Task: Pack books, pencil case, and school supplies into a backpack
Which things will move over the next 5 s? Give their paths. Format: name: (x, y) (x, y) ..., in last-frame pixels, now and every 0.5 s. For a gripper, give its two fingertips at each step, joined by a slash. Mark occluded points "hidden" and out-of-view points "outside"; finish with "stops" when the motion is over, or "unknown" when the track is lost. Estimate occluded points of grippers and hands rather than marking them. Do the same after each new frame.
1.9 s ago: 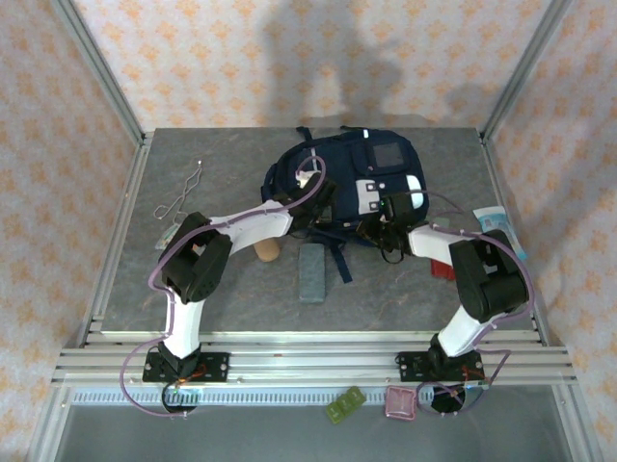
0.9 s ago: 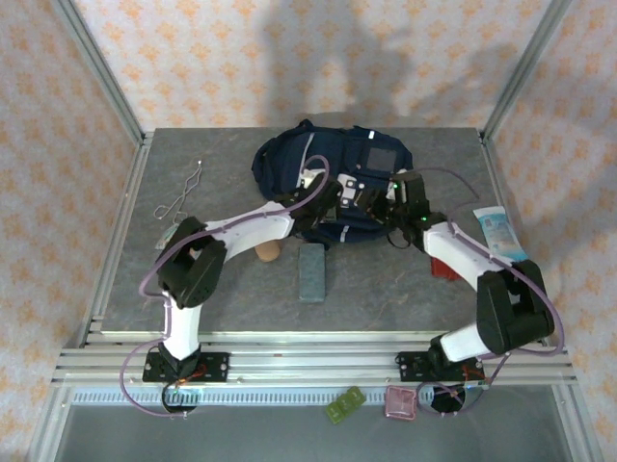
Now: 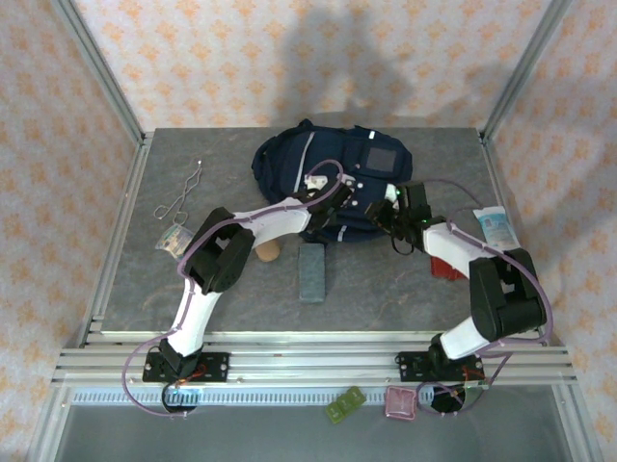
navy blue backpack: (334, 179) (334, 179) (334, 179) (334, 179) (338, 178) (342, 176) (348, 175) (357, 177) (361, 178) (362, 179) (353, 180)
left gripper: (339, 214)/(344, 209) (326, 218)/(331, 214) (317, 220)/(321, 217) (316, 221)/(321, 218) (318, 221)/(323, 218) (305, 209)/(310, 205) (327, 209)/(330, 203) (340, 213)/(343, 207) (345, 218)/(347, 213) (316, 212)/(320, 208) (296, 207)/(300, 204)
right gripper: (367, 211)/(369, 216) (367, 211)/(369, 216) (362, 211)/(364, 218) (346, 210)/(347, 218) (358, 209)/(360, 214) (371, 203)/(373, 207) (377, 185)/(379, 191) (365, 203)/(371, 223) (353, 206)/(357, 216) (357, 209)/(360, 215) (364, 203)/(366, 208)

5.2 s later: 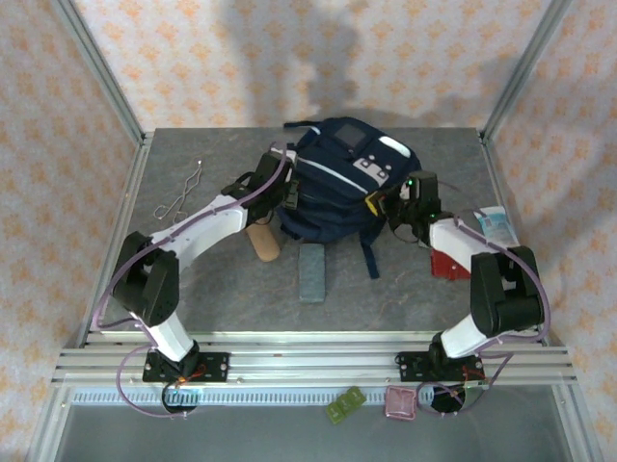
left gripper: (292, 207)/(296, 203) (308, 217)/(311, 212) (323, 226)/(327, 221) (323, 229)/(328, 223) (322, 232)/(327, 227) (322, 236)/(327, 231) (321, 229)/(326, 220) (318, 216)/(324, 202) (320, 219)/(326, 211) (320, 222)/(325, 218) (313, 221)/(319, 218)
right gripper: (366, 197)/(368, 202) (363, 202)/(364, 207) (359, 207)/(361, 212) (359, 203)/(361, 208) (359, 203)/(361, 207) (359, 206)/(361, 211) (359, 195)/(361, 200) (358, 173)/(360, 178) (357, 168)/(359, 172) (357, 167)/(359, 170) (359, 172)/(361, 176)

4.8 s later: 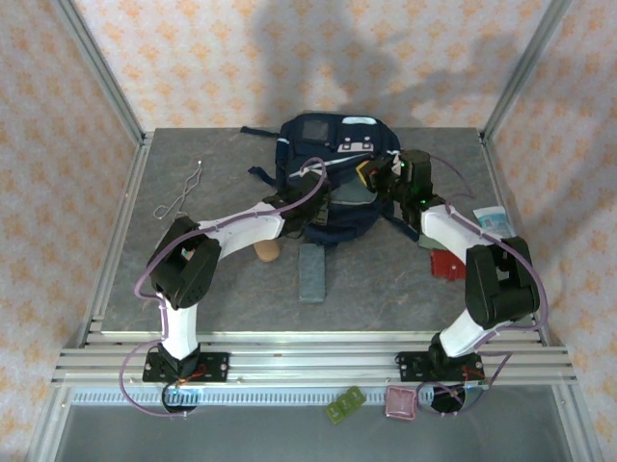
left gripper: (319, 222)/(325, 219) (305, 218)/(309, 215) (315, 214)/(321, 204) (338, 223)/(344, 214) (335, 224)/(341, 215) (338, 223)/(344, 212) (335, 223)/(340, 220) (327, 219)/(333, 217) (329, 212)/(334, 202) (334, 212)/(338, 200) (332, 212)/(336, 209)
right gripper: (357, 167)/(359, 170) (363, 181)/(365, 185) (375, 167)/(377, 171) (364, 186)/(366, 191) (356, 187)/(358, 192) (355, 176)/(357, 180) (355, 171)/(357, 175) (354, 171)/(356, 175) (354, 171)/(356, 175) (354, 169)/(356, 174) (353, 163)/(355, 167)

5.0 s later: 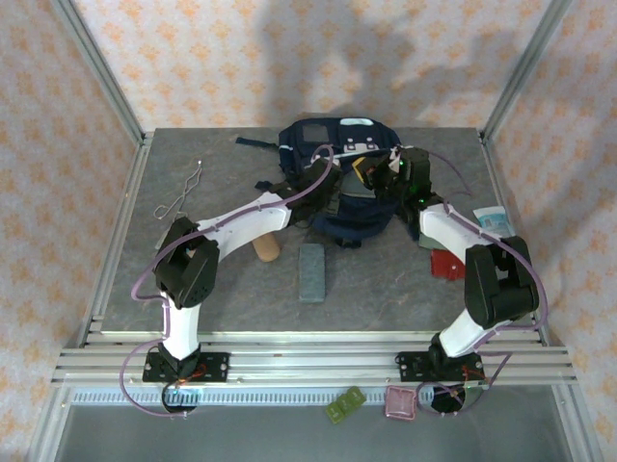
left gripper: (332, 212)/(336, 209) (312, 199)/(318, 196) (332, 205)/(337, 194) (331, 213)/(336, 210) (325, 211)/(331, 207) (320, 209)/(325, 204) (315, 207)/(321, 202) (315, 208)/(321, 200) (315, 210)/(321, 198) (312, 211)/(318, 198) (296, 210)/(301, 207)

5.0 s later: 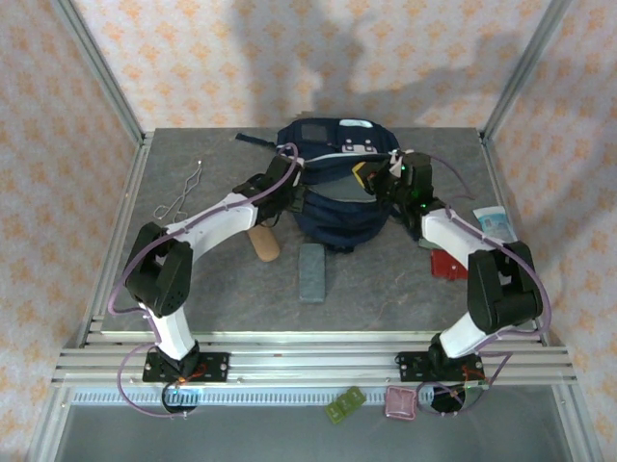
navy blue backpack: (339, 181) (342, 187) (342, 188) (345, 187) (351, 184) (357, 182) (357, 181) (358, 181) (355, 183) (343, 193) (344, 195)
grey-blue rectangular case: (311, 272) (311, 272) (311, 272) (311, 272) (311, 272) (311, 272) (311, 272) (312, 272) (325, 261) (355, 216) (349, 210)
left gripper: (296, 210)/(301, 207) (288, 200)/(293, 197) (307, 202)/(316, 185) (318, 196)/(328, 178) (325, 187)/(332, 176) (327, 181)/(332, 173) (326, 180)/(331, 171) (325, 179)/(330, 170) (320, 178)/(326, 169) (310, 179)/(314, 170) (311, 182)/(315, 172)
right gripper: (353, 167)/(355, 172) (356, 167)/(358, 172) (356, 161)/(358, 165) (358, 160)/(360, 167) (363, 165)/(363, 173) (350, 191)/(352, 199) (315, 244)/(333, 247) (295, 278)/(323, 278) (310, 271)/(336, 269) (339, 227)/(367, 227) (339, 214)/(363, 216)

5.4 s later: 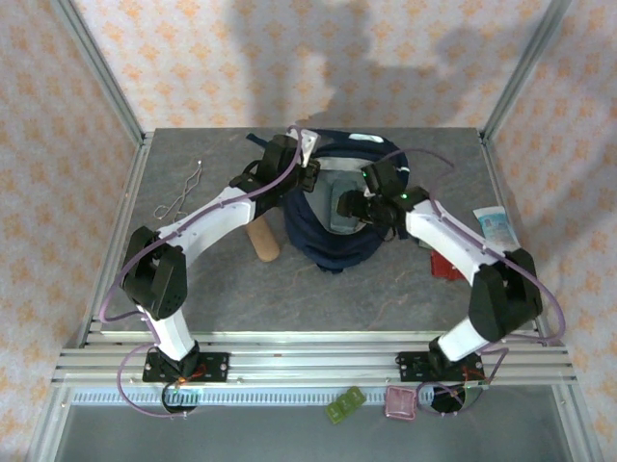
grey-blue rectangular case: (344, 206) (345, 207) (348, 200) (351, 200) (358, 189) (363, 182) (364, 181) hidden hidden hidden hidden
tan oblong case: (260, 234) (260, 234) (260, 234) (260, 234) (260, 234) (260, 234) (260, 234) (260, 234) (265, 230) (278, 221) (291, 212)
left gripper: (311, 185)/(316, 174) (314, 187)/(319, 176) (316, 192)/(321, 180) (318, 193)/(323, 182) (320, 195)/(325, 183) (323, 196)/(330, 184) (316, 203)/(320, 184) (285, 219)/(291, 196) (264, 227)/(282, 211) (274, 218)/(292, 201) (283, 209)/(301, 192)
right gripper: (338, 204)/(361, 208) (339, 234)/(344, 238) (335, 227)/(340, 230) (338, 237)/(343, 241) (344, 212)/(349, 215) (348, 201)/(350, 208) (335, 218)/(335, 231) (313, 233)/(313, 247) (308, 230)/(308, 245) (305, 226)/(305, 241) (303, 222)/(302, 236)

